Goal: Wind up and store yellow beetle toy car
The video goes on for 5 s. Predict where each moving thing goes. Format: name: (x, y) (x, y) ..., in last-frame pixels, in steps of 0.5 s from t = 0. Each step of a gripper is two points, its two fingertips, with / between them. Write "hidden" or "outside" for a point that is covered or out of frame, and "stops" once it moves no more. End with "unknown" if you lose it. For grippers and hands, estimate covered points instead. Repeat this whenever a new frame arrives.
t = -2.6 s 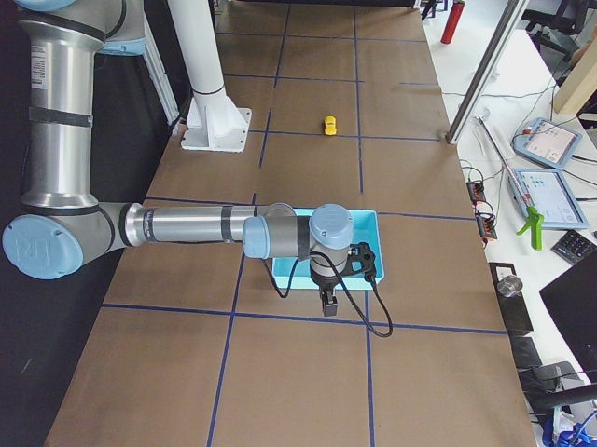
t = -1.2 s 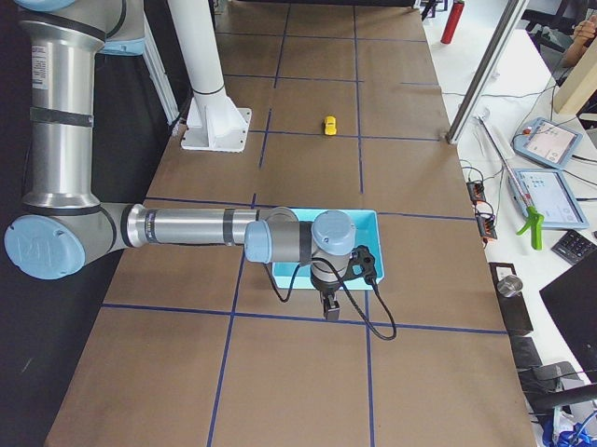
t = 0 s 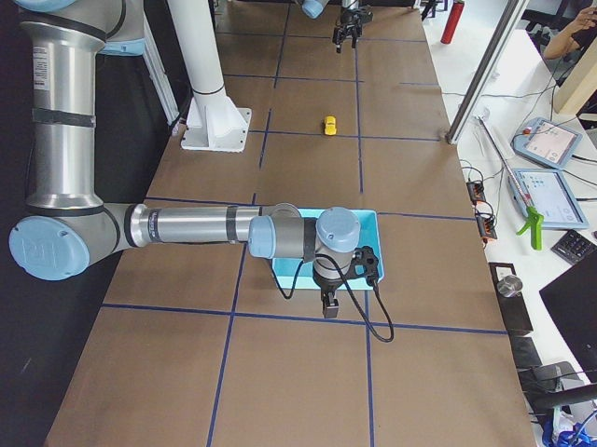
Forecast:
robot's left gripper: (352, 51)/(338, 56) (338, 82)/(320, 85) (332, 106)/(312, 108) (332, 113)/(311, 113) (343, 113)/(322, 112) (343, 122)/(323, 121) (341, 129)/(322, 127) (335, 133)/(319, 132) (331, 135)/(321, 134) (330, 138)/(319, 138) (328, 140)/(317, 139)

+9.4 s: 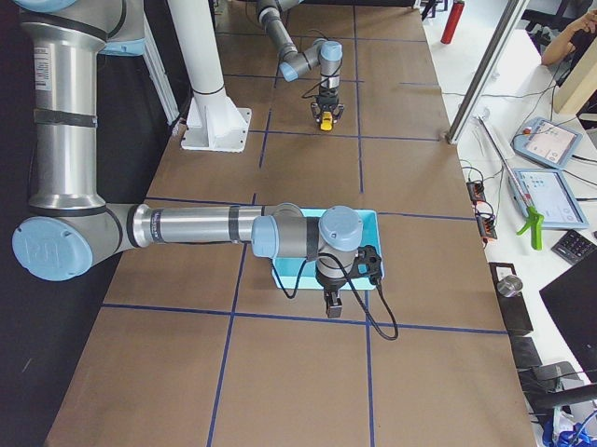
yellow beetle toy car: (326, 121) (326, 117) (325, 113) (324, 110) (322, 114) (321, 119) (317, 128) (297, 176) (285, 206) hidden hidden
robot's left gripper: (330, 128)/(320, 127) (330, 125)/(320, 124) (330, 122)/(319, 121) (328, 119)/(317, 118) (327, 117)/(317, 116) (328, 116)/(317, 115) (333, 115)/(314, 113) (333, 115)/(314, 113) (333, 115)/(314, 113) (339, 109)/(320, 107) (352, 86)/(333, 87)
robot's right gripper: (325, 279)/(330, 311) (324, 279)/(329, 311) (324, 279)/(329, 311) (323, 280)/(328, 312) (323, 280)/(328, 312) (324, 280)/(328, 312) (324, 280)/(329, 312) (324, 280)/(328, 312) (324, 280)/(329, 312) (327, 277)/(332, 309) (333, 258)/(342, 288)

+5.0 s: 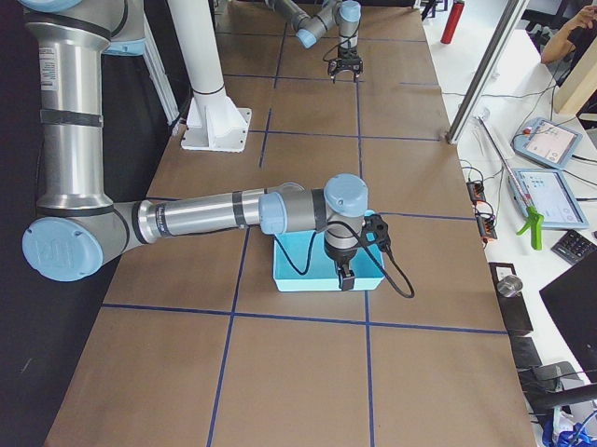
robot's left gripper: (352, 85)/(334, 86) (362, 58)/(346, 62) (359, 29)/(347, 35) (345, 4)/(338, 12) outside outside stops
robot's right gripper: (333, 256)/(343, 286) (336, 216)/(351, 241) (333, 188)/(352, 207) (321, 165)/(343, 178) (308, 160)/(331, 170) (297, 170)/(321, 175) (283, 188)/(308, 191) (277, 193)/(302, 194) (273, 200)/(297, 201) (272, 207)/(296, 208) (271, 210)/(295, 211)

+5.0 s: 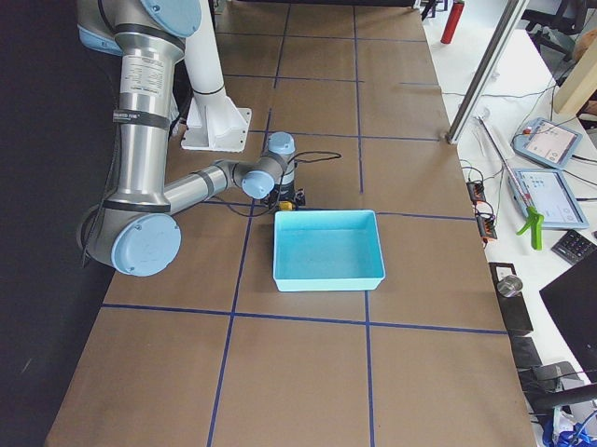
yellow beetle toy car: (285, 208) (284, 207) (283, 206) (293, 211) (305, 217) (316, 226) (322, 249) (320, 252) (318, 254) stops
robot's right gripper: (271, 210)/(295, 211) (274, 211)/(291, 212) (278, 207)/(289, 207) (287, 184)/(299, 185) (303, 189)/(316, 189) (308, 223)/(322, 223) (316, 245)/(329, 245) (313, 249)/(326, 249) (310, 251)/(326, 250) (312, 248)/(338, 247) (323, 244)/(352, 250)

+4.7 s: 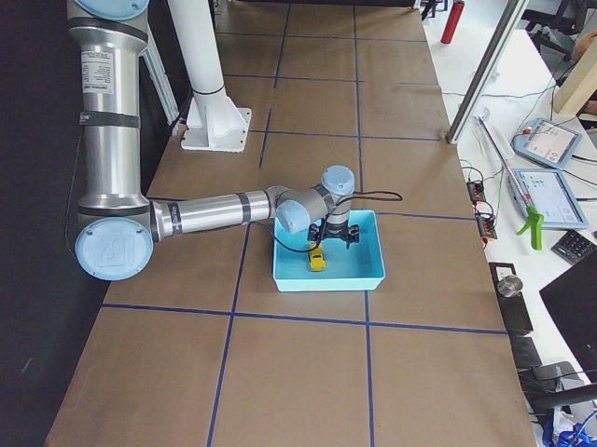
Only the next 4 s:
robot's right gripper: (318, 246)/(345, 247) (325, 246)/(354, 256) (323, 264)/(342, 289) (322, 290)/(322, 324) (323, 295)/(319, 328) (327, 285)/(324, 318) (330, 275)/(328, 308) stops

